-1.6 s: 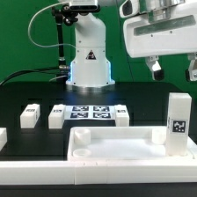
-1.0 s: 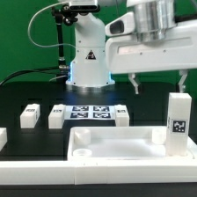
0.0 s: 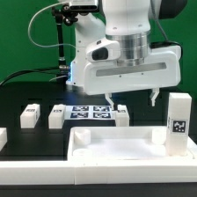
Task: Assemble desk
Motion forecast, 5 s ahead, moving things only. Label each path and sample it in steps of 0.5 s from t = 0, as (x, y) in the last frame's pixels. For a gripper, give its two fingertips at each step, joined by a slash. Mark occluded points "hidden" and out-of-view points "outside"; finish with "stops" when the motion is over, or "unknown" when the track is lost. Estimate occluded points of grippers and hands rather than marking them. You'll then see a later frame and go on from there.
white desk leg with tags: (122, 116) (122, 116) (122, 116) (122, 116) (122, 116) (121, 116) (120, 116) (119, 108) (114, 98) (114, 91) (110, 88)
gripper: (119, 109)/(148, 106) (117, 110)/(146, 106) (109, 114)/(137, 111) (109, 116)/(136, 113) (107, 119)/(134, 119) (107, 119)/(133, 120) (114, 120)/(125, 120) (114, 118)/(126, 118) (106, 94)/(119, 94) (106, 98)/(119, 98) (99, 83)/(114, 82)

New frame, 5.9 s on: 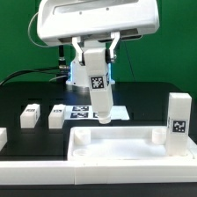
white desk leg with tags: (99, 84) (82, 95) (77, 104) (81, 113) (81, 117) (81, 118) (82, 120) stops
white desk top with corner sockets: (129, 145) (129, 145) (129, 145) (129, 145) (128, 145) (127, 144) stops
white desk leg with tags: (179, 125) (179, 125) (179, 125) (179, 125) (177, 124) (176, 123) stops
gripper: (88, 63)/(106, 62) (65, 75)/(82, 75) (73, 81)/(90, 81) (74, 91)/(91, 91) (73, 96)/(90, 97) (73, 99)/(90, 100) (69, 99)/(94, 101) (62, 99)/(101, 101) (62, 92)/(102, 92) (66, 100)/(105, 98) (66, 105)/(98, 104)

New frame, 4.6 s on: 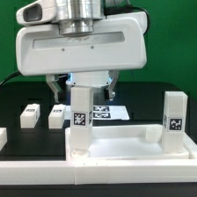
white desk top with corner sockets: (125, 144) (126, 144) (127, 143) (127, 143) (127, 143) (127, 143) (127, 143) (127, 143) (128, 144) stops
white desk leg with tags: (175, 123) (175, 123) (177, 122) (177, 122) (177, 122) (177, 122) (177, 122) (177, 122) (178, 123) stops
gripper: (65, 101)/(104, 100) (70, 105)/(95, 104) (74, 104)/(88, 105) (76, 105)/(80, 108) (82, 105)/(84, 109) (82, 103)/(113, 106) (65, 107)/(102, 105) (67, 106)/(98, 104) (77, 105)/(92, 106) (84, 105)/(89, 109) (86, 106)/(89, 109)

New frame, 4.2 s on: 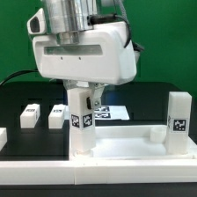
gripper: (79, 105)/(92, 107) (87, 106)/(89, 109) (76, 103)/(94, 109) (67, 105)/(100, 105) (64, 109)/(100, 105) (73, 107)/(89, 107) (83, 107)/(89, 110) (85, 105)/(89, 112) (76, 107)/(104, 111) (63, 111)/(103, 108) (74, 111)/(92, 111)

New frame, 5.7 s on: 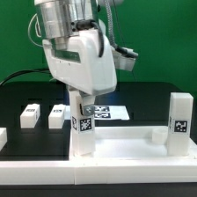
gripper: (80, 109)/(86, 113) (81, 110)/(85, 114) (70, 110)/(102, 112) (62, 111)/(103, 108) (69, 112)/(96, 110) (71, 111)/(86, 113) (75, 108)/(77, 113) (76, 108)/(82, 115) (70, 110)/(102, 113) (66, 115)/(102, 114) (74, 114)/(90, 115)

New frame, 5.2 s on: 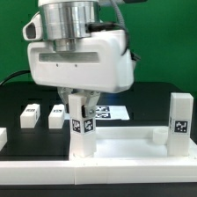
gripper: (74, 113)/(86, 116) (80, 113)/(79, 118) (80, 110)/(89, 117) (74, 111)/(106, 113) (67, 116)/(108, 113) (74, 115)/(92, 115) (76, 114)/(86, 117) (80, 113)/(78, 118) (82, 112)/(76, 118) (92, 95)/(83, 103) (99, 81)/(92, 87)

